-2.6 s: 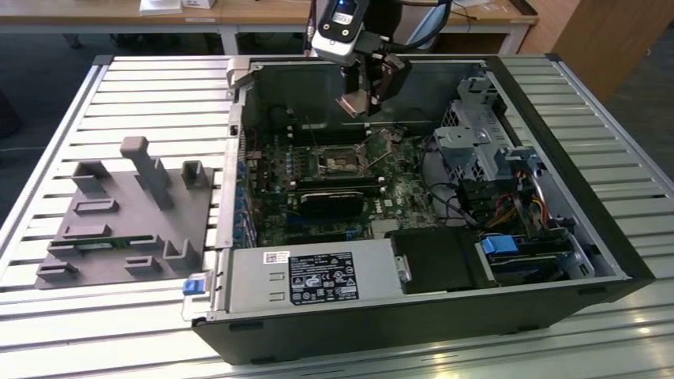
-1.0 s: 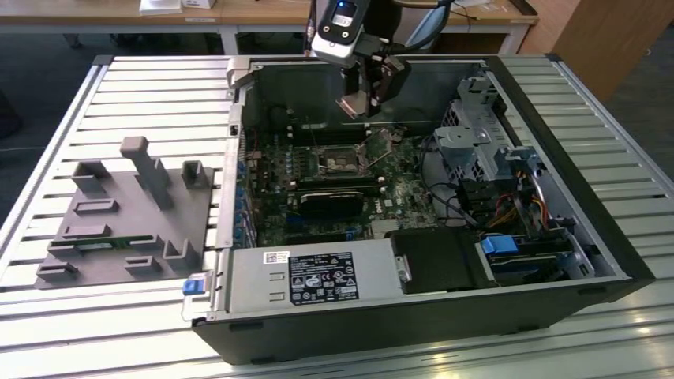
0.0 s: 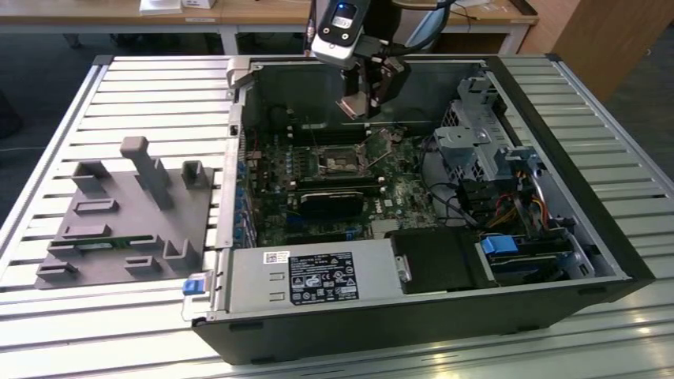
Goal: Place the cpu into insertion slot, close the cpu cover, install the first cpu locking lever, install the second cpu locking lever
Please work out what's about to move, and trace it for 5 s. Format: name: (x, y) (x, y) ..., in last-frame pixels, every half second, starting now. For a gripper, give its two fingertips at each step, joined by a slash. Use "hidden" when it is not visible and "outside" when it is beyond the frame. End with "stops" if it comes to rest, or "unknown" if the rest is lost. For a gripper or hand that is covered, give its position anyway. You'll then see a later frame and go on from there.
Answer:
cpu chip: (353, 106) (353, 106) (353, 107) (352, 109) (351, 112) (351, 115) (350, 116) (350, 118) stops
gripper: (370, 123)/(352, 106) (369, 124)/(352, 106) (369, 125)/(352, 107) (368, 127)/(354, 108) (367, 131)/(354, 111) (365, 134)/(354, 114) (364, 136)/(353, 116) (364, 136)/(352, 117) stops

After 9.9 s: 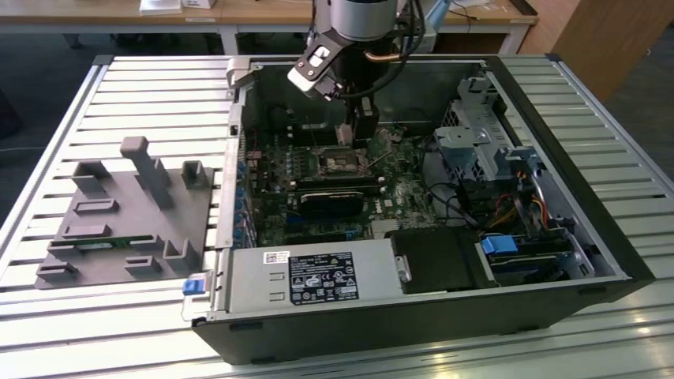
gripper: (358, 154)/(353, 134) (357, 155)/(353, 135) (357, 155)/(352, 136) (357, 157)/(352, 137) (356, 160)/(351, 140) (356, 162)/(351, 143) stops

